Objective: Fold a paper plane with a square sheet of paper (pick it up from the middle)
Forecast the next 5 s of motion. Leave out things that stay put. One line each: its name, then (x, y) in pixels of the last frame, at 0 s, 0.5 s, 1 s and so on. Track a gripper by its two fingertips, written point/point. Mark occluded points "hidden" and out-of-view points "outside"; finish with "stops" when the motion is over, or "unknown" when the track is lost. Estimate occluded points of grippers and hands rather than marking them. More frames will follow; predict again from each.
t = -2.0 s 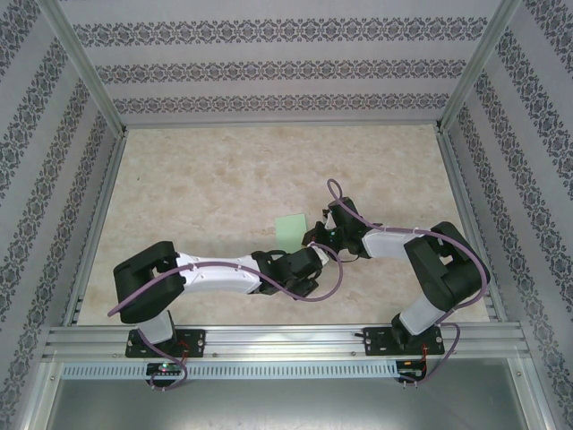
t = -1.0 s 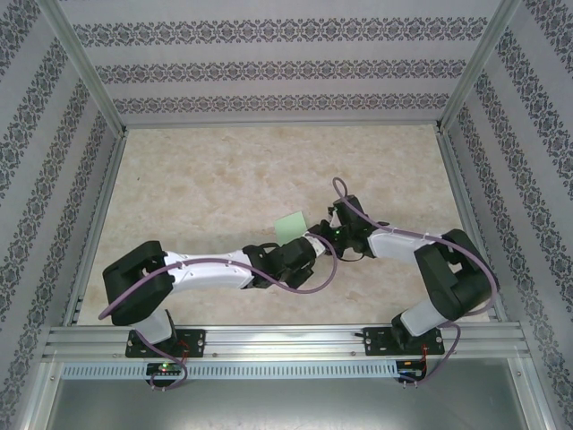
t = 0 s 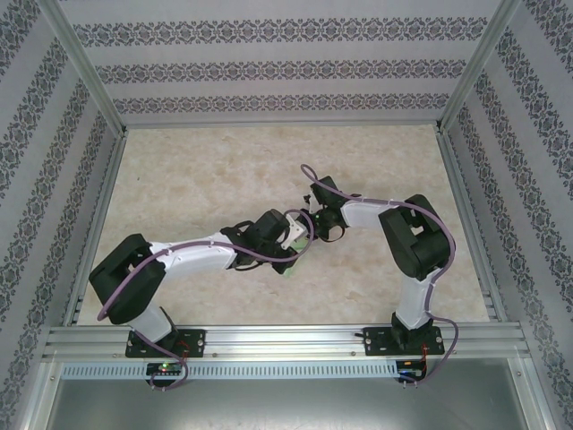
robot's left gripper: (294, 258)/(294, 259) (285, 258)/(286, 259) (281, 258)/(282, 258) stops
robot's right gripper: (293, 235)/(295, 236) (292, 236)/(294, 237) (291, 236)/(293, 237) (291, 236)/(293, 237) (291, 236)/(293, 237) (291, 236)/(293, 237) (290, 235)/(292, 237) (294, 233)/(298, 235) (302, 239)/(303, 239) (293, 248)/(293, 248) (295, 254)/(295, 254)

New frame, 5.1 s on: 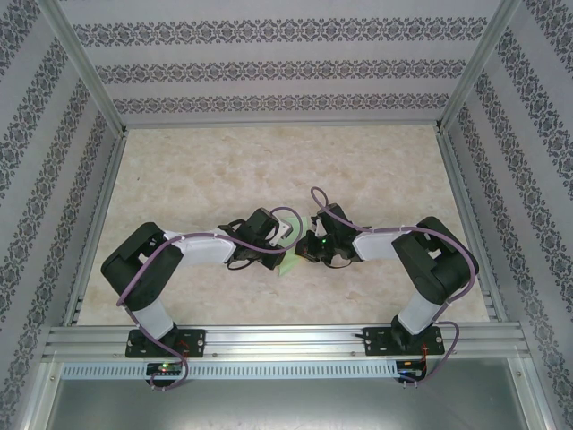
robot's right gripper: (295, 254)/(295, 254) (297, 245)/(298, 245) (298, 250)/(298, 250) (302, 250)/(302, 250) (305, 245)/(305, 245) (305, 247)/(306, 247) (303, 246)/(304, 247) (294, 252)/(295, 253) (290, 257)/(291, 258) (285, 259)/(285, 260) (284, 263)/(285, 263)

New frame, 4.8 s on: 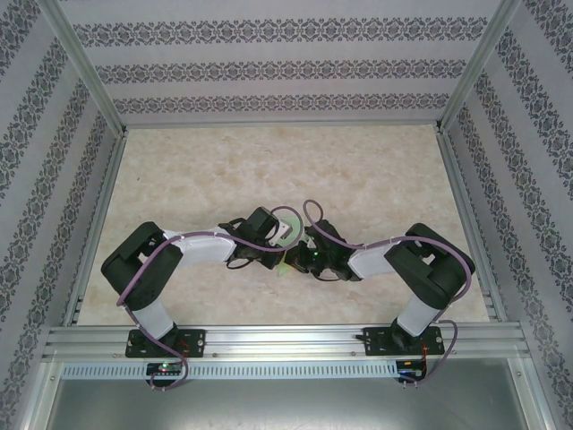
robot's left gripper: (279, 257)/(279, 258) (279, 257)/(279, 258) (279, 257)/(279, 257) (279, 257)/(279, 257) (279, 257)/(279, 257) (279, 257)/(279, 257) (279, 257)/(279, 257) (280, 256)/(280, 257) (280, 256)/(280, 257) (279, 256)/(280, 257) (278, 240)/(285, 244)
robot's right gripper: (283, 262)/(284, 263) (283, 263)/(283, 263) (280, 270)/(281, 270) (276, 271)/(277, 272) (276, 275)/(277, 275) (275, 276)/(276, 276) (295, 251)/(296, 252) (296, 251)/(297, 252) (299, 247)/(300, 248) (301, 244)/(303, 245) (302, 236)/(306, 238)

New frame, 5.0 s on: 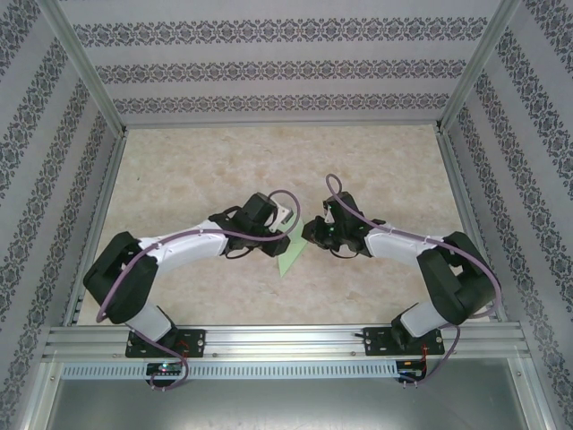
robot's left gripper: (278, 241)/(285, 245) (289, 247)/(290, 247) (286, 253)/(286, 254) (280, 255)/(280, 256) (276, 254)/(277, 254) (272, 252)/(274, 253) (271, 252)/(271, 252) (270, 251)/(271, 252) (266, 252)/(274, 256) (266, 262)/(276, 268) (264, 260)/(273, 265)
robot's right gripper: (302, 236)/(306, 238) (306, 240)/(313, 245) (299, 242)/(306, 246) (291, 241)/(298, 245) (287, 243)/(294, 246) (287, 244)/(293, 247) (286, 246)/(293, 248) (287, 245)/(290, 246) (284, 248)/(284, 249) (281, 248)/(281, 249) (279, 246)/(280, 246)

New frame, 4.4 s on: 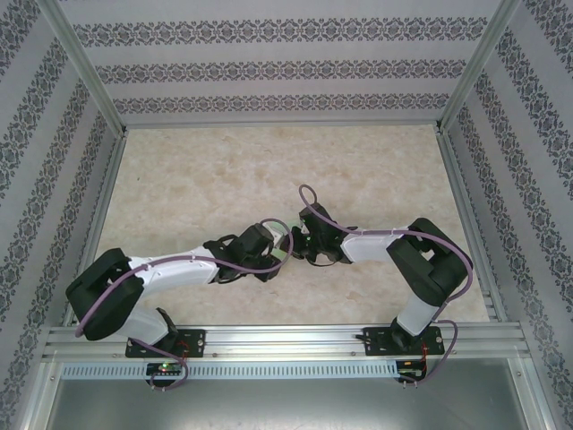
robot's left gripper: (266, 260)/(276, 266) (264, 261)/(274, 266) (260, 266)/(266, 269) (261, 259)/(266, 262) (263, 260)/(271, 265) (262, 262)/(267, 265) (263, 262)/(264, 263) (266, 259)/(266, 259) stops
robot's right gripper: (281, 249)/(281, 249) (279, 246)/(280, 247) (277, 244)/(278, 244) (277, 244)/(278, 245) (276, 243)/(277, 244) (275, 243)/(276, 244) (273, 241)/(277, 244) (283, 227)/(292, 231) (270, 234)/(273, 235) stops

